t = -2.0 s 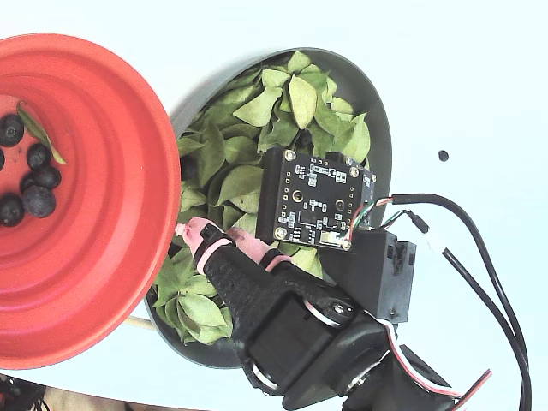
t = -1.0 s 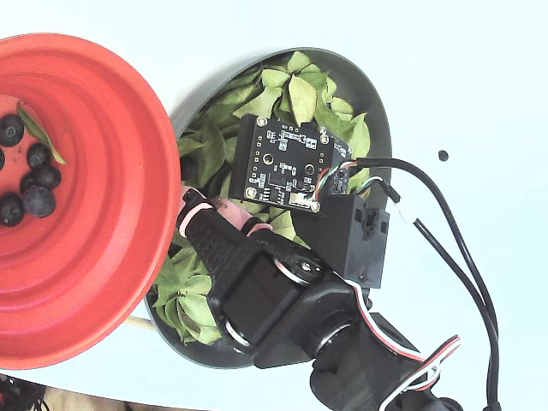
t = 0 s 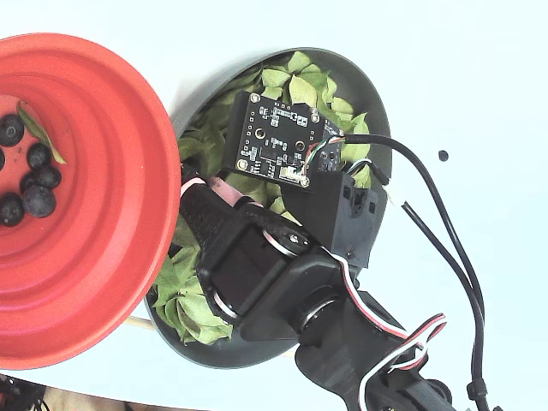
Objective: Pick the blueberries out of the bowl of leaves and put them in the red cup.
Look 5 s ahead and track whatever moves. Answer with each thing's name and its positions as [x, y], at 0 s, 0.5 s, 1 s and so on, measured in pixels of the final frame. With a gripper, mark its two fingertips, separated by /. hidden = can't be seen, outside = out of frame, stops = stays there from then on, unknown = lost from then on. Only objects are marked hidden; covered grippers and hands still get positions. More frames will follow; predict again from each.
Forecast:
gripper: [209, 183]/[196, 178] [208, 184]/[196, 179] [205, 177]/[191, 172] [210, 174]/[196, 168] [210, 172]/[199, 167] [210, 171]/[204, 168] [206, 181]/[201, 179] [209, 182]/[205, 180] [229, 176]/[225, 174] [243, 181]/[239, 179] [271, 175]/[266, 174]

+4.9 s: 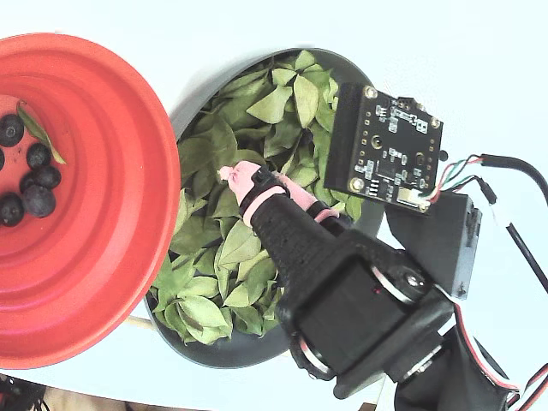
gripper: [263, 179]/[259, 178] [280, 174]/[275, 172] [262, 183]/[257, 181] [192, 224]/[186, 224] [166, 236]/[150, 235] [200, 223]/[174, 218] [235, 230]/[216, 225] [280, 221]/[265, 215] [328, 204]/[315, 197] [340, 202]/[329, 194] [352, 185]/[341, 177]

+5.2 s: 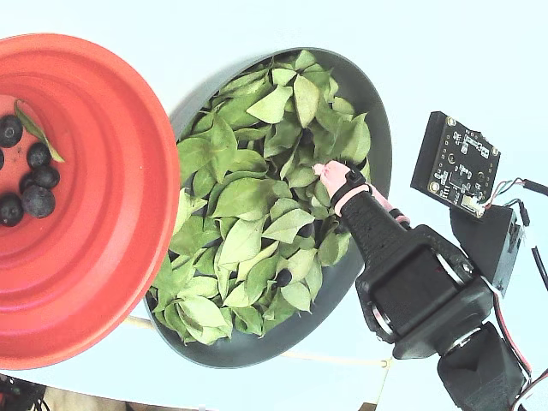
gripper: [353, 182]/[342, 174] [347, 172]/[337, 164] [349, 161]/[340, 153] [339, 158]/[329, 150] [331, 155]/[321, 146] [324, 151]/[315, 143] [324, 146]/[315, 138] [322, 148]/[312, 139] [312, 151]/[302, 141] [298, 157]/[292, 150] [291, 159]/[287, 156]

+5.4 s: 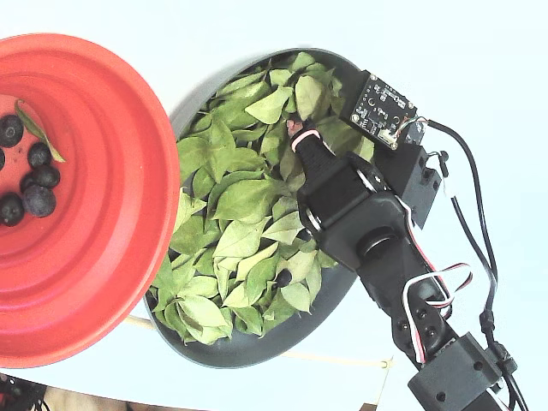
dark blueberry: [305, 232] hidden hidden hidden [301, 243] [301, 243] [301, 243] [301, 243] [301, 243] hidden hidden
gripper: [281, 165]/[278, 163] [289, 160]/[286, 158] [295, 159]/[293, 156] [317, 151]/[315, 148] [325, 150]/[323, 148] [329, 155]/[327, 153] [333, 153]/[331, 151] [334, 150]/[332, 147] [321, 147]/[318, 145] [290, 160]/[287, 158] [244, 201]/[239, 199]

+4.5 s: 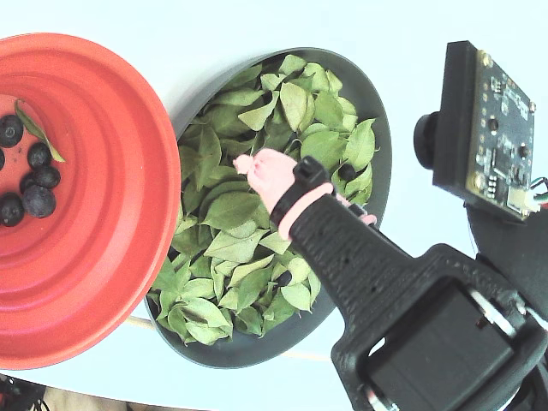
dark blueberry: hidden hidden [159, 275] [103, 199] [47, 124] stops
gripper: [290, 160]/[287, 158] [244, 201]/[239, 199] [182, 259]/[177, 259] [167, 282]/[161, 282] [218, 261]/[194, 256] [292, 238]/[278, 229] [330, 231]/[320, 221] [378, 225]/[372, 215] [390, 231]/[384, 221] [390, 246]/[384, 236] [401, 258]/[395, 249]

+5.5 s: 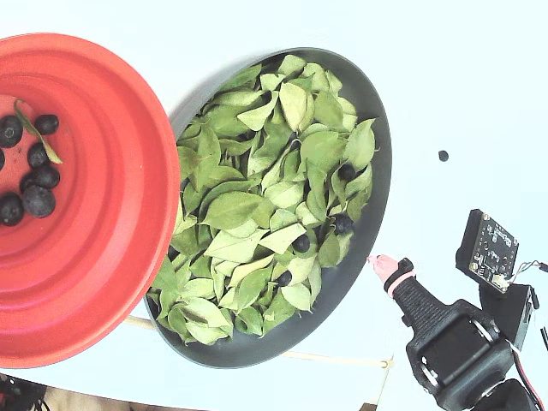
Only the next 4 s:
gripper: [394, 270]/[388, 261] [364, 286]/[357, 278] [335, 289]/[327, 282] [329, 274]/[322, 266] [322, 264]/[316, 256] [318, 252]/[312, 244] [310, 250]/[304, 242] [305, 247]/[299, 240] [302, 249]/[298, 245]

